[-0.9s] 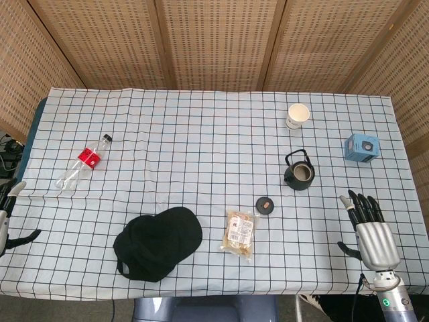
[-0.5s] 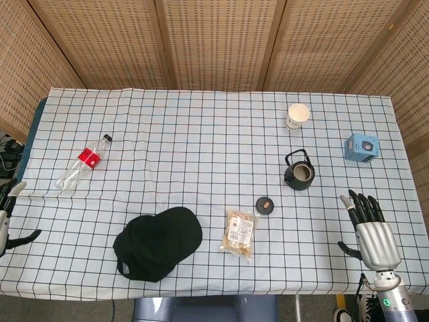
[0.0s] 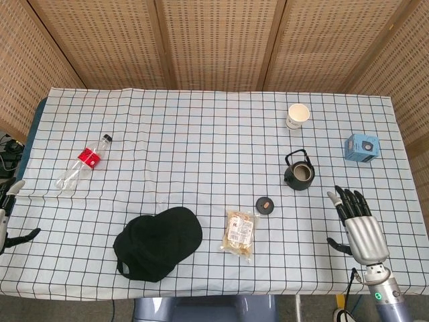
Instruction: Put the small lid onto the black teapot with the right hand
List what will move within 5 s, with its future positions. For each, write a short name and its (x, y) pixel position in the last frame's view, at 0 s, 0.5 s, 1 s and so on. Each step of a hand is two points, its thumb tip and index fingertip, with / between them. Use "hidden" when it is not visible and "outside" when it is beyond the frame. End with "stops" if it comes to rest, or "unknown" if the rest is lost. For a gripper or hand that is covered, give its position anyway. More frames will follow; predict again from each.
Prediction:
small round black lid: (265, 205) (265, 205) (265, 205) (265, 205) (265, 205) (261, 204) (274, 189) (289, 177) (303, 173) stops
right robot hand: (328, 239)/(328, 193) (290, 228)/(284, 192) (271, 220)/(263, 191) (273, 220)/(266, 194) (270, 215)/(263, 193) (266, 209)/(260, 194) (278, 195)/(273, 179) (294, 185)/(290, 167) (308, 182)/(305, 163) (308, 184)/(305, 161) (309, 187)/(307, 158)

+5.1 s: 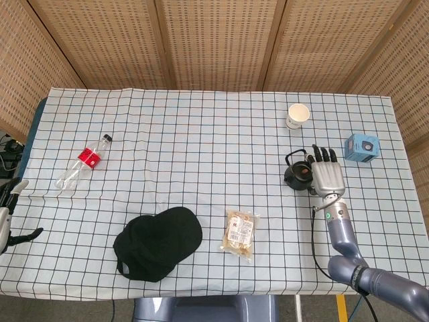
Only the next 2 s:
right robot hand: (310, 188)/(308, 158) (309, 186)/(306, 167) (308, 185)/(305, 171) (308, 185)/(305, 169) (324, 204)/(322, 173)

